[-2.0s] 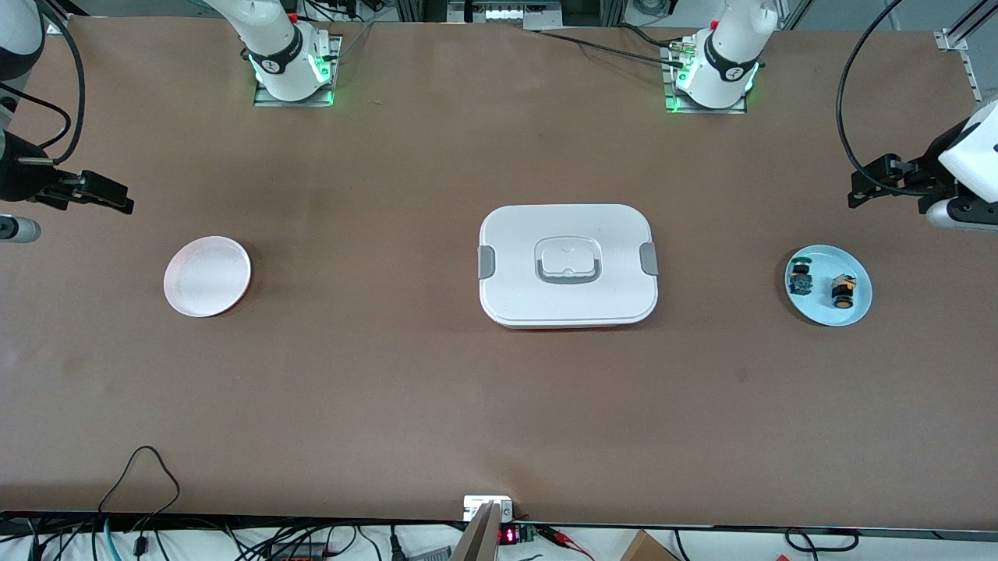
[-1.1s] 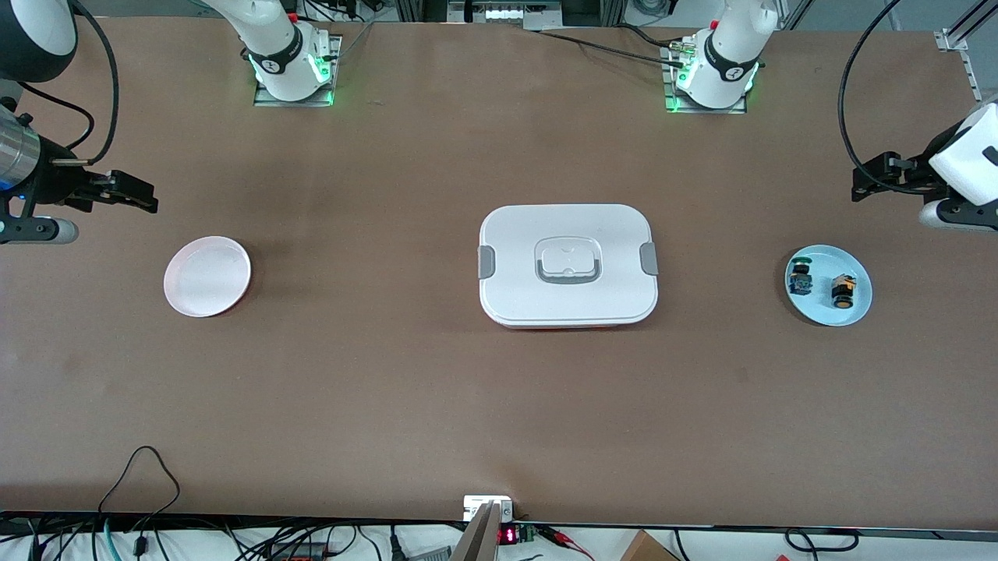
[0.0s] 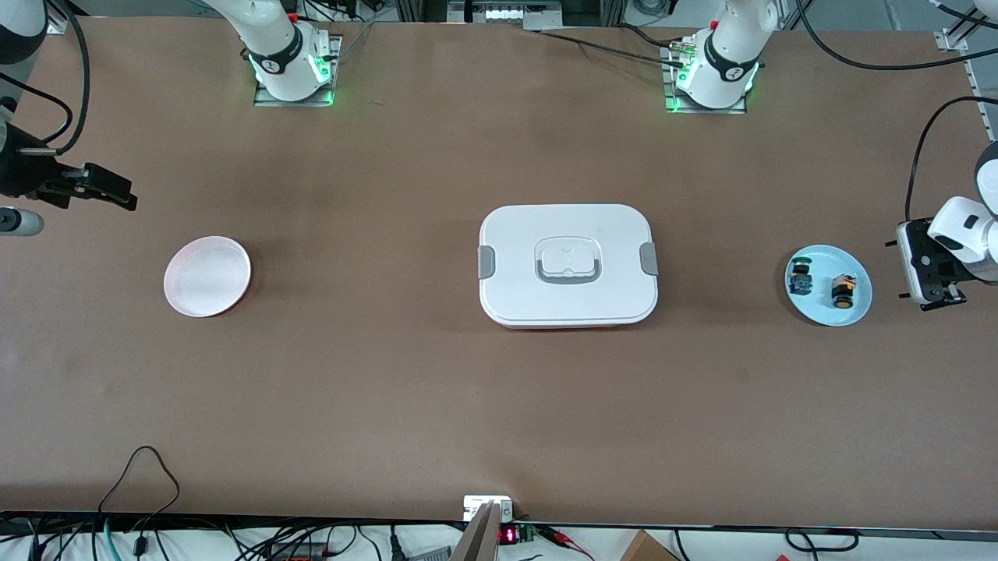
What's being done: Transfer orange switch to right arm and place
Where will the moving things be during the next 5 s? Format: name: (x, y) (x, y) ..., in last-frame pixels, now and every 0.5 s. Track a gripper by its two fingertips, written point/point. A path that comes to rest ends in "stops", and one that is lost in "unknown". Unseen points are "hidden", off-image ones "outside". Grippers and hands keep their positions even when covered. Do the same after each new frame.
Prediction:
orange switch: (844, 291) (844, 291) (844, 291) (844, 291) (844, 291) (844, 291) (843, 291) (840, 291) (807, 288) (760, 281) (587, 231)
robot's left gripper: (891, 246)/(903, 293) (875, 264)/(876, 307) (871, 280)/(868, 319) (861, 282)/(858, 319) (861, 278)/(860, 315) (849, 273)/(848, 310) (849, 275)/(848, 310) (846, 281)/(846, 308) (837, 278)/(838, 307) (768, 264)/(765, 301) (602, 210)/(590, 254)

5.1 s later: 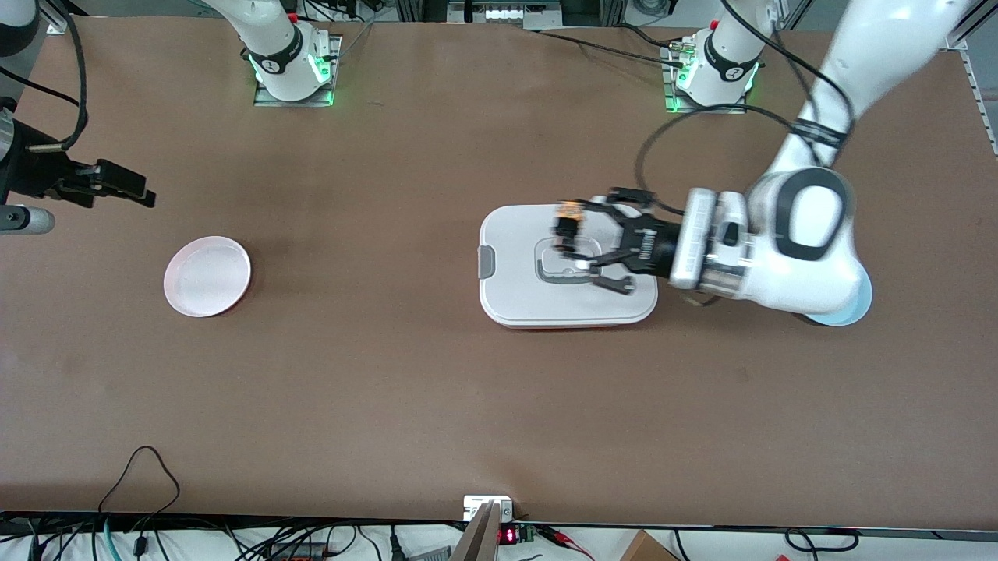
orange switch: (568, 226) (421, 200) (396, 194) (395, 197) (396, 198) (397, 200) (398, 201) stops
robot's left gripper: (576, 207)/(565, 252) (417, 177)/(415, 225) (396, 173)/(397, 222) (395, 175)/(397, 224) (397, 179)/(399, 228) (397, 179)/(399, 228) (397, 180)/(399, 229) (397, 180)/(399, 229) (397, 180)/(399, 229) (399, 177)/(401, 232) (444, 212)/(452, 279)
robot's right gripper: (90, 203)/(146, 203) (190, 206)/(223, 195) (260, 205)/(269, 195) (308, 201)/(297, 203) (365, 198)/(355, 200) (384, 204)/(373, 208) (397, 197)/(386, 201) (399, 195)/(389, 198) (404, 193)/(399, 194) stops

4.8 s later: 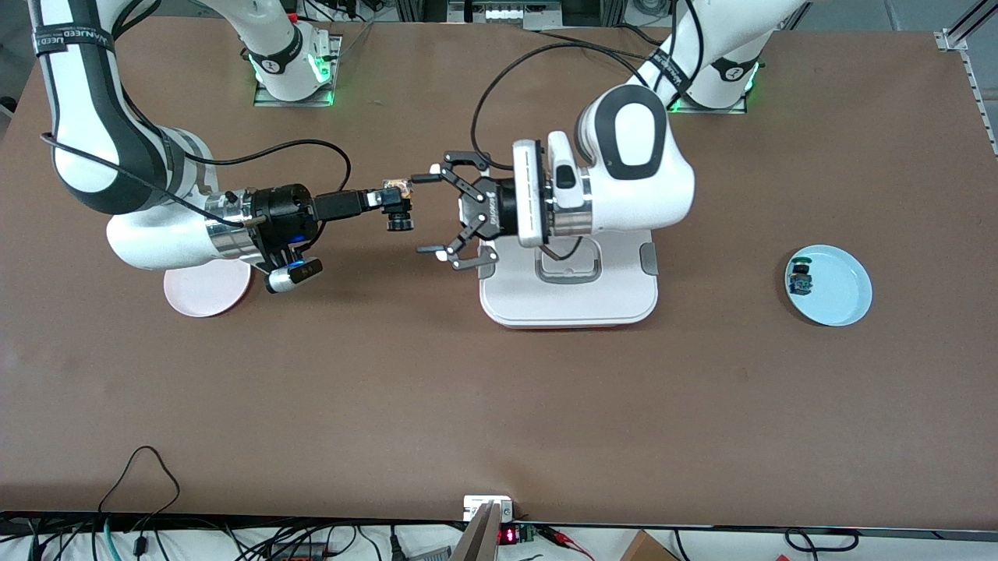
orange switch: (398, 206) (378, 205) (337, 206) (276, 215) (223, 233) (194, 253) (192, 270) (198, 274) (204, 276) stops
robot's left gripper: (413, 186)/(419, 252) (568, 260)/(577, 329) (811, 325)/(840, 389) (941, 324)/(983, 385) (958, 284)/outside (835, 192)/(907, 233) (804, 204)/(863, 212) (798, 207)/(858, 212) (834, 212)/(896, 217) (862, 222)/(925, 230) (863, 225)/(926, 232)
robot's right gripper: (404, 194)/(400, 195) (401, 195)/(396, 195) (339, 196)/(337, 194) (279, 203)/(285, 198) (206, 227)/(216, 216) (176, 258)/(184, 244) (179, 279)/(185, 265) (192, 284)/(196, 270) (193, 283)/(198, 270) (181, 294)/(193, 257) (164, 287)/(184, 247)

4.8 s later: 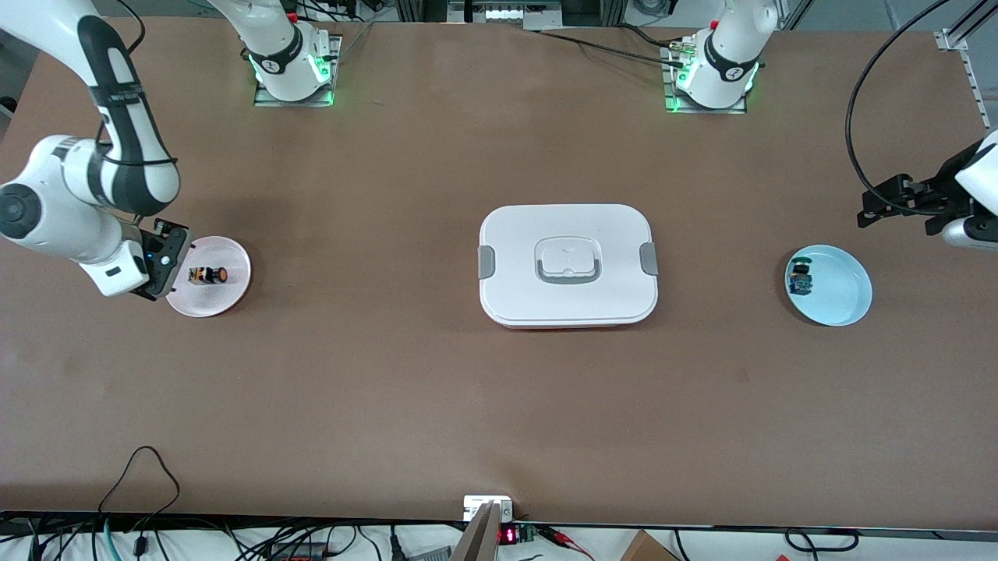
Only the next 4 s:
robot's right gripper: (168, 289)/(186, 249) (161, 278)/(190, 242) (168, 234)/(209, 219) (144, 195)/(193, 186) (76, 212)/(138, 208) (92, 214)/(152, 215) (80, 217)/(141, 217) (89, 208)/(148, 210) (70, 205)/(131, 205)

